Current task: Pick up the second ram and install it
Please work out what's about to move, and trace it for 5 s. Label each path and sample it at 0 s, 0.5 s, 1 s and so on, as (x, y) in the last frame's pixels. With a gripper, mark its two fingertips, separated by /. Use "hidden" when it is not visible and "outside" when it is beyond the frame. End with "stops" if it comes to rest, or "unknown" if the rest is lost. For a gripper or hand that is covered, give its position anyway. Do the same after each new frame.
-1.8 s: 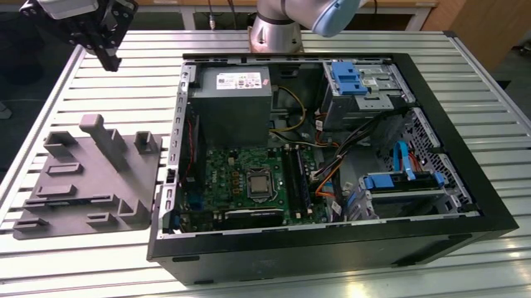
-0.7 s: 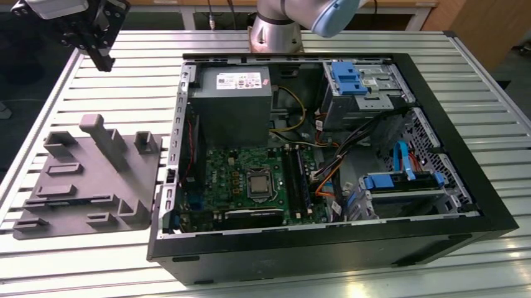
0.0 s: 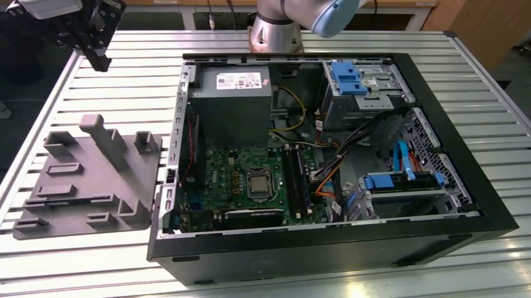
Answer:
gripper: (104, 71)/(104, 71) (102, 71)/(101, 71) (99, 72)/(99, 72) (97, 72)/(97, 72) (96, 72)/(96, 72) (95, 72)/(94, 72) (93, 73)/(93, 73) (92, 73)/(91, 73) stops

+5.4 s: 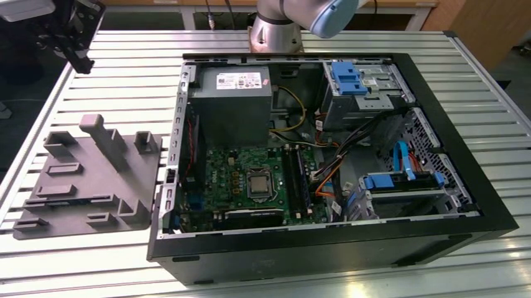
gripper: (87, 74)/(86, 74) (85, 74)/(85, 74) (84, 74)/(84, 74) (83, 74)/(82, 74) (82, 74)/(81, 74) (80, 75)/(80, 75) (79, 75)/(79, 75) (78, 75)/(78, 75) stops

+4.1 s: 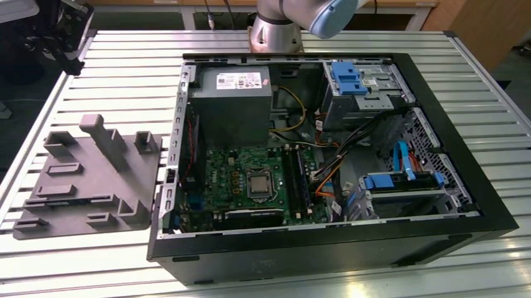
gripper: (77, 75)/(76, 75) (75, 75)/(75, 75) (74, 75)/(74, 75) (73, 75)/(72, 75) (71, 76)/(71, 76) (69, 76)/(68, 76) (68, 76)/(67, 76) (66, 76)/(66, 76) (65, 77)/(64, 77) stops

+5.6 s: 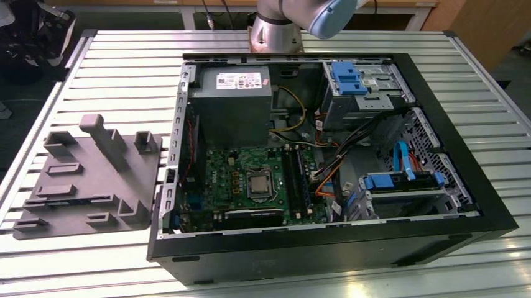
gripper: (61, 81)/(61, 81) (60, 82)/(60, 82) (60, 83)/(59, 83) (59, 84)/(58, 84) (58, 84)/(57, 84) (57, 85)/(56, 85) (56, 85)/(55, 85) (55, 86)/(54, 86) (54, 87)/(53, 87) stops

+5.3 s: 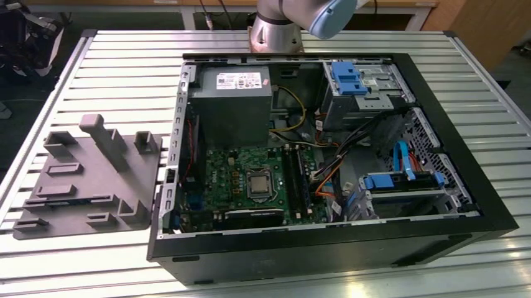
gripper: (51, 91)/(50, 91) (50, 92)/(50, 92) (49, 93)/(48, 93) (48, 94)/(48, 94) (47, 95)/(47, 95) (46, 96)/(46, 96) (45, 97)/(44, 97) (44, 97)/(43, 97) stops

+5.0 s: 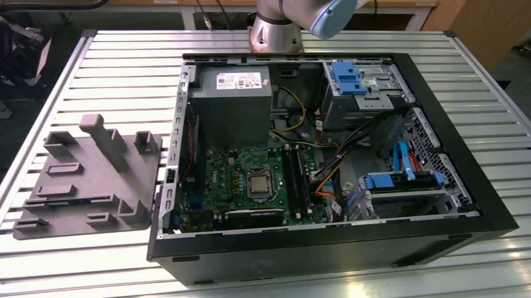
gripper: (41, 100)/(40, 100) (40, 102)/(39, 102) (39, 103)/(38, 103) (38, 104)/(38, 104) (37, 106)/(37, 106) (37, 107)/(36, 107) (36, 108)/(36, 108) (35, 109)/(34, 109) (34, 111)/(33, 111) stops

